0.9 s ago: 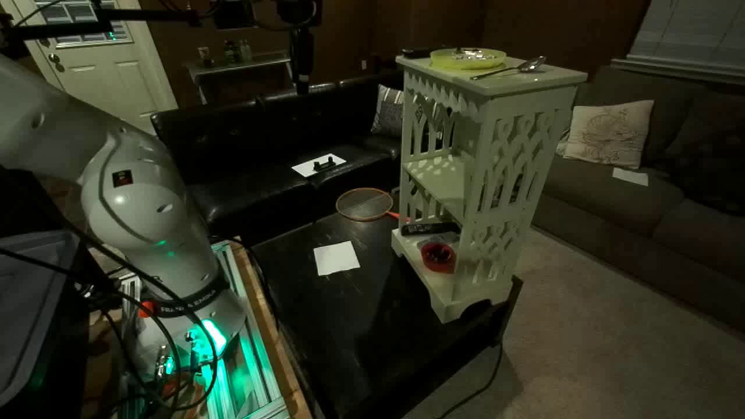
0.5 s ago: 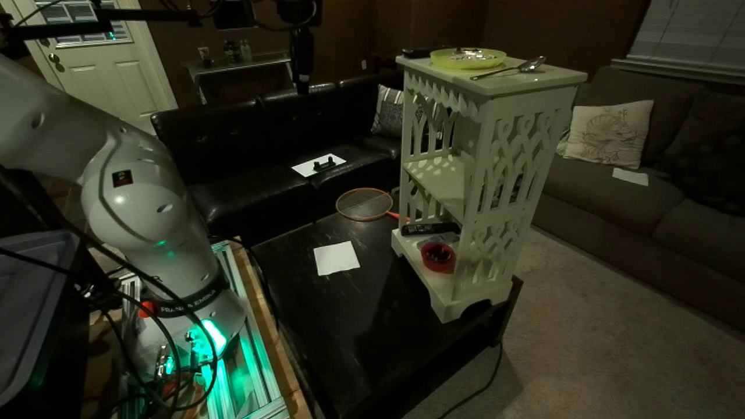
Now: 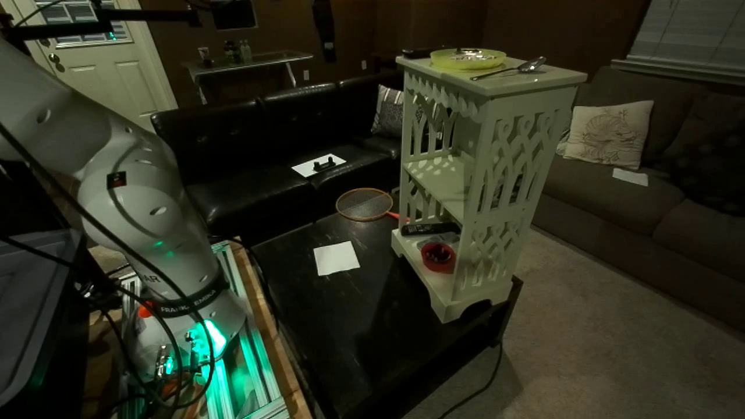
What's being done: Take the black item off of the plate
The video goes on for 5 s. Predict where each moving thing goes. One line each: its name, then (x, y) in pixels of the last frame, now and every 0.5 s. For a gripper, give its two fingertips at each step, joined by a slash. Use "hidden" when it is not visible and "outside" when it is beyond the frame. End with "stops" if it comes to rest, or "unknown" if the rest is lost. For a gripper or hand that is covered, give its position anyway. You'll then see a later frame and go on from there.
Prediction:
gripper: (334, 61)/(331, 53) (395, 10)/(380, 19) (396, 10)/(380, 19) (402, 10)/(384, 18) (438, 9)/(408, 16) (453, 25)/(420, 27) (468, 37)/(435, 39) (472, 39)/(439, 41) (488, 46)/(455, 47) (485, 53)/(452, 51) (481, 54)/(452, 52)

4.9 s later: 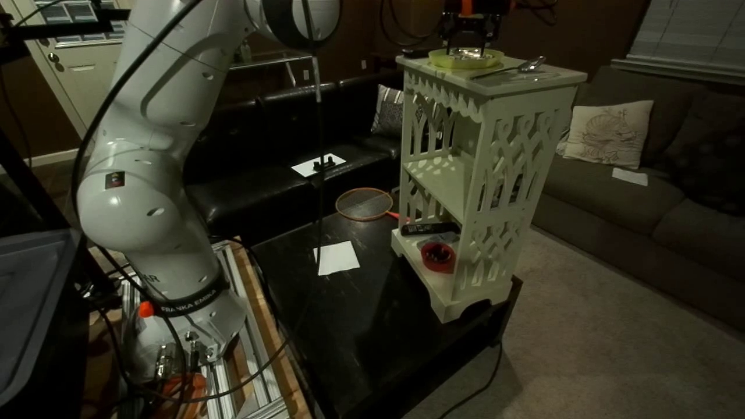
black and orange clamp: (466, 55) (467, 41) (471, 28) (499, 23) (524, 41) (545, 55) (543, 55) (538, 55) (532, 58) (527, 63) (526, 65)
gripper: (482, 54)/(451, 52) (480, 49)/(453, 49) (490, 26)/(460, 28) (516, 19)/(482, 24) (537, 36)/(502, 44) (565, 49)/(531, 60) (564, 48)/(531, 59) (556, 46)/(527, 58) (543, 50)/(517, 61) stops

